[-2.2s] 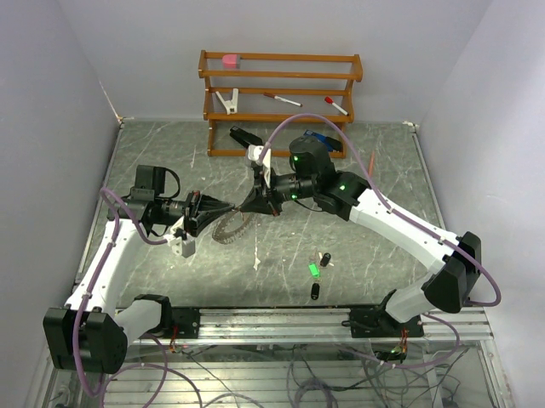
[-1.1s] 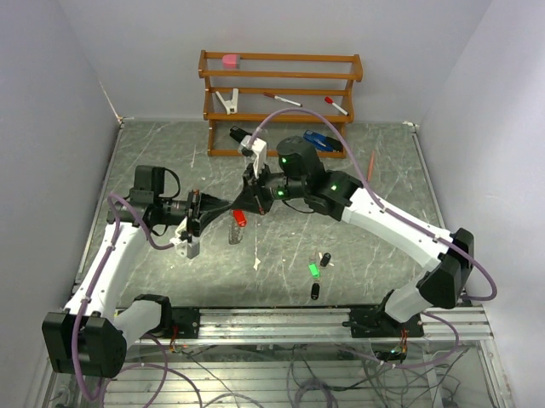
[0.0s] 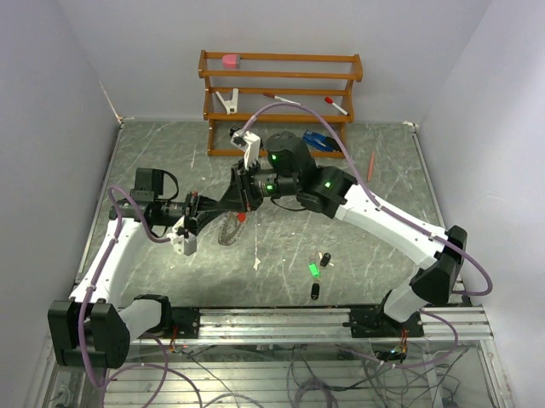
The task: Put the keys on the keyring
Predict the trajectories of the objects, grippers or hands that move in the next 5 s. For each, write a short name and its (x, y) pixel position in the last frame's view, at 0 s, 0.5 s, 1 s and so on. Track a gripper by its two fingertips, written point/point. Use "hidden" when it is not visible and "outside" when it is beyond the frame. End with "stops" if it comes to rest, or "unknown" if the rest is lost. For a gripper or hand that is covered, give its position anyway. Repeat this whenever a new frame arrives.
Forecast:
key with red tag: (240, 215) (239, 220) (238, 221) (238, 221) (238, 222) (238, 222) (238, 220) (245, 225) (264, 240) (267, 223) (267, 223)
robot's left gripper: (230, 207)/(230, 207) (230, 211)/(230, 211) (230, 211)/(230, 211) (230, 211)/(230, 211) (230, 211)/(230, 211) (230, 211)/(230, 211) (230, 210)/(230, 210) (230, 210)/(230, 210) (230, 209)/(230, 209) (221, 212)/(221, 212) (218, 214)/(218, 214)
robot's right gripper: (218, 206)/(220, 204) (241, 189)/(243, 187) (241, 217)/(245, 213) (240, 214)/(244, 210) (236, 216)/(241, 211) (234, 216)/(239, 211) (236, 214)/(236, 213) (235, 214)/(236, 213) (235, 207)/(236, 206) (277, 212)/(285, 209) (273, 221)/(279, 219)

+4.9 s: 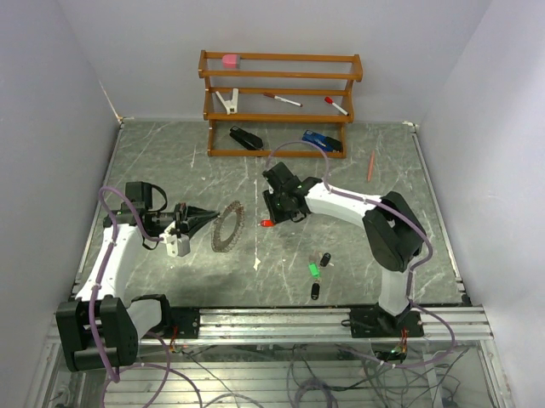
metal disc with keyrings: (228, 227) (225, 228) (224, 226) (223, 223) (224, 221) (224, 219) (223, 215) (223, 224) (226, 228) (235, 228) (232, 224)
key with red tag: (267, 223) (267, 223) (268, 221) (268, 218) (241, 199) (233, 218) (230, 235) (234, 220) (233, 217) (235, 215) (236, 221)
robot's left gripper: (218, 214)/(218, 214) (218, 214)/(218, 214) (218, 214)/(218, 214) (218, 212)/(218, 212) (218, 207)/(218, 207) (218, 206)/(218, 206) (219, 202)/(219, 202) (223, 209)/(223, 209) stops
robot's right gripper: (273, 221)/(279, 219) (271, 217)/(278, 216) (272, 220)/(275, 219) (275, 217)/(276, 216) (247, 181)/(247, 180) (242, 209)/(242, 208) (228, 231)/(228, 230) (232, 213)/(233, 212) (232, 212)/(232, 211) (230, 210)/(231, 210) (233, 217)/(234, 216)

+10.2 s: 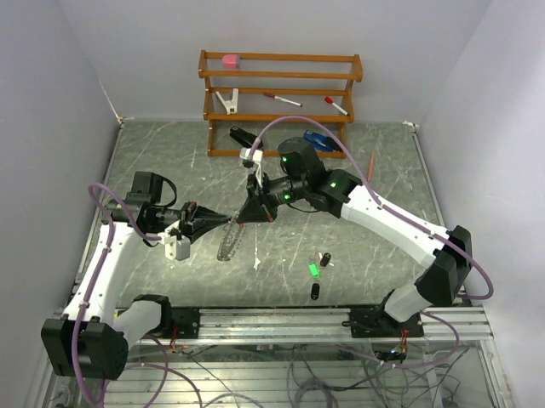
robot's right gripper: (237, 220)/(237, 219) (238, 221)/(238, 220) (237, 222)/(237, 221) (237, 223)/(237, 222) (236, 223)/(236, 222) (234, 220)/(234, 220) (233, 221)/(234, 220) (228, 219)/(229, 219) stops

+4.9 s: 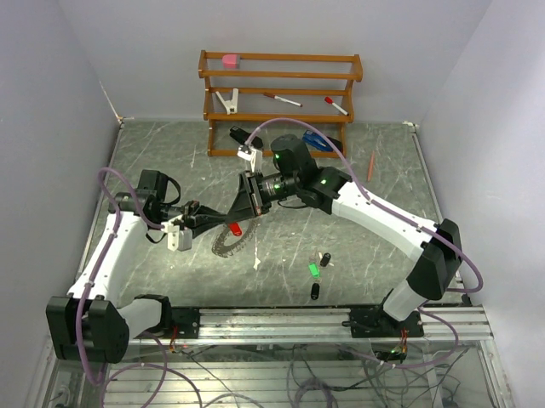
robot's right gripper: (225, 221)/(227, 220) (228, 220)/(230, 220) (226, 219)/(229, 218) (225, 220)/(231, 219) (228, 222)/(235, 221) (258, 199)/(267, 191) (268, 201)/(278, 190) (254, 195)/(261, 183) (247, 208)/(254, 195) (240, 217)/(247, 204) (235, 219)/(241, 207)

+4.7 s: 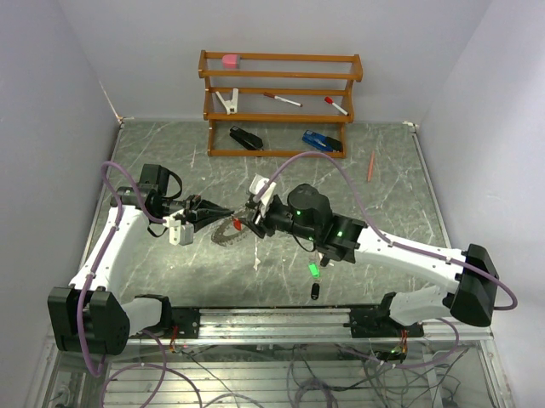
metal disc with keyrings: (235, 227) (233, 230) (231, 228) (228, 229) (229, 229) (243, 239) (251, 248) (248, 242) (247, 232) (251, 230) (256, 228)
robot's left gripper: (233, 213)/(233, 213) (233, 213)/(233, 213) (233, 213)/(233, 213) (232, 214)/(232, 214) (232, 214)/(232, 214) (229, 209)/(229, 210) (208, 166)/(209, 175) (212, 175)/(213, 191) (177, 83)/(190, 95) (217, 144)/(229, 160) (223, 161)/(235, 175)
robot's right gripper: (238, 218)/(245, 205) (235, 218)/(241, 206) (231, 217)/(237, 205) (229, 217)/(232, 210) (231, 215)/(232, 213) (240, 218)/(240, 217) (250, 237)/(251, 235) (239, 219)/(240, 218) (243, 212)/(244, 211) (248, 211)/(249, 209) (247, 205)/(248, 204)

